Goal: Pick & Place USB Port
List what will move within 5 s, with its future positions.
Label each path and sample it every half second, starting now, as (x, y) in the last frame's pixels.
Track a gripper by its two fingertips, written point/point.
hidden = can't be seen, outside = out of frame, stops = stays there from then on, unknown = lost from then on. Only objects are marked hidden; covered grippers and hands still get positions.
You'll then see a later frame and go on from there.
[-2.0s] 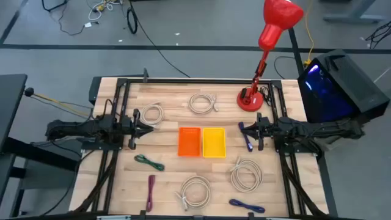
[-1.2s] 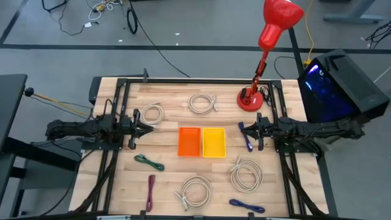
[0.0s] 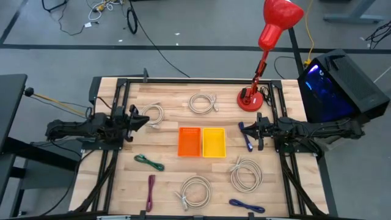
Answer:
robot's left gripper: (150, 118)/(150, 119) (149, 111)/(149, 112) (146, 104)/(146, 105) (144, 104)/(145, 105) (148, 95)/(149, 96) (157, 92)/(158, 93) (157, 90)/(158, 92) stops
robot's right gripper: (241, 131)/(241, 130) (246, 112)/(247, 111) (254, 101)/(254, 101) (244, 92)/(244, 91) (216, 102)/(217, 100) (202, 106)/(206, 99) (188, 96)/(190, 91) (187, 92)/(188, 89) (200, 99)/(202, 95) (208, 107)/(210, 101) (205, 113)/(206, 107)

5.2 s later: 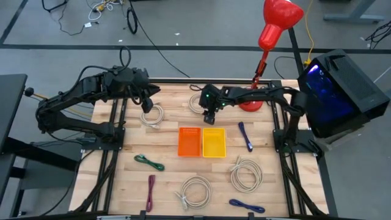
beige coiled cable: (202, 103) (202, 103) (202, 103) (203, 104) (204, 105) (200, 103) (199, 100) (206, 114) (216, 128) (221, 136) (220, 138)
robot's right gripper: (203, 115)/(204, 109) (200, 115)/(201, 109) (201, 115)/(202, 109) (200, 118)/(202, 112) (199, 115)/(199, 114) (193, 108)/(193, 108) (195, 108)/(195, 108) (203, 124)/(203, 123) (210, 136)/(211, 136) (218, 146)/(218, 146) (219, 151)/(219, 150)

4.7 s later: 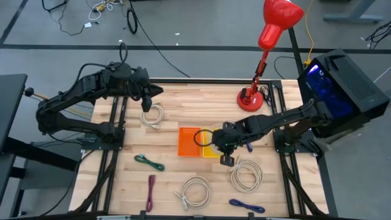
beige coiled cable: (221, 138) (219, 138) (217, 137) (214, 137) (216, 140) (219, 157) (218, 158) (217, 157) (216, 155) stops
yellow tray: (214, 142) (214, 142) (214, 142) (214, 142) (214, 142) (217, 159) (217, 160) (217, 160) (216, 157) stops
robot's right gripper: (218, 150)/(219, 149) (217, 149)/(217, 149) (215, 150)/(215, 149) (212, 148)/(212, 145) (212, 150)/(213, 146) (228, 166)/(228, 162) (230, 164)/(230, 161) (234, 181)/(234, 179) (224, 184)/(225, 182) (215, 175)/(216, 173) (226, 182)/(226, 180)

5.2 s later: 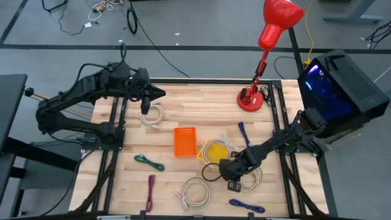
beige coiled cable: (217, 153) (212, 148) (209, 142) (209, 139) (209, 135) stops
yellow tray: (216, 155) (212, 151) (209, 145) (208, 141) (207, 137) stops
robot's left gripper: (165, 92)/(166, 94) (165, 93)/(166, 94) (165, 93)/(166, 94) (165, 94)/(165, 96) (154, 124)/(154, 126) (156, 142)/(156, 143) (167, 137)/(168, 138) (170, 137)/(170, 138) stops
robot's right gripper: (229, 177)/(229, 175) (219, 168)/(219, 166) (209, 159)/(210, 158) (202, 156)/(202, 155) (191, 154)/(191, 153) (217, 140)/(217, 138) (241, 156)/(242, 154) (244, 147)/(246, 145) (244, 141)/(248, 136) (243, 143)/(248, 139) (247, 141)/(247, 141)

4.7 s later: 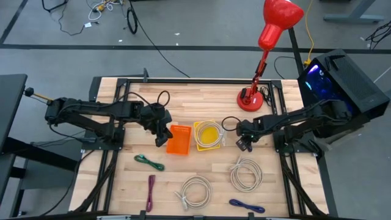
dark blue bundled cable: (246, 137) (238, 130) (231, 122) (217, 125) (194, 141) (183, 134) (178, 131) (174, 130) (172, 133) (172, 136) (172, 138)
robot's left gripper: (172, 136)/(173, 137) (172, 136)/(173, 137) (177, 128)/(178, 129) (182, 111)/(182, 112) (181, 81)/(182, 82) (181, 82)/(181, 83) stops
robot's right gripper: (243, 143)/(248, 139) (247, 141)/(247, 141) (241, 127)/(241, 127) (219, 130)/(219, 130) (197, 146)/(197, 146) (185, 138)/(185, 138) (174, 134)/(174, 134) (176, 135)/(176, 135) (174, 138)/(174, 138) (174, 141)/(175, 140) (176, 141)/(177, 139)

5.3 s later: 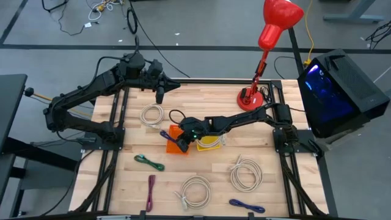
small off-white coiled cable: (152, 116) (152, 116) (152, 116) (152, 116) (152, 116) (152, 115) (153, 114) (154, 113) (155, 111) stops
robot's left gripper: (180, 84)/(180, 86) (176, 90)/(177, 91) (142, 98)/(143, 99) (138, 116)/(140, 120) (146, 122)/(147, 126) (143, 123)/(143, 127) (151, 122)/(150, 126) (152, 116)/(152, 121) (154, 118)/(154, 122) (154, 121)/(154, 124) (157, 120)/(157, 124)
robot's right gripper: (176, 140)/(178, 138) (176, 130)/(178, 127) (197, 108)/(199, 105) (208, 103)/(210, 100) stops

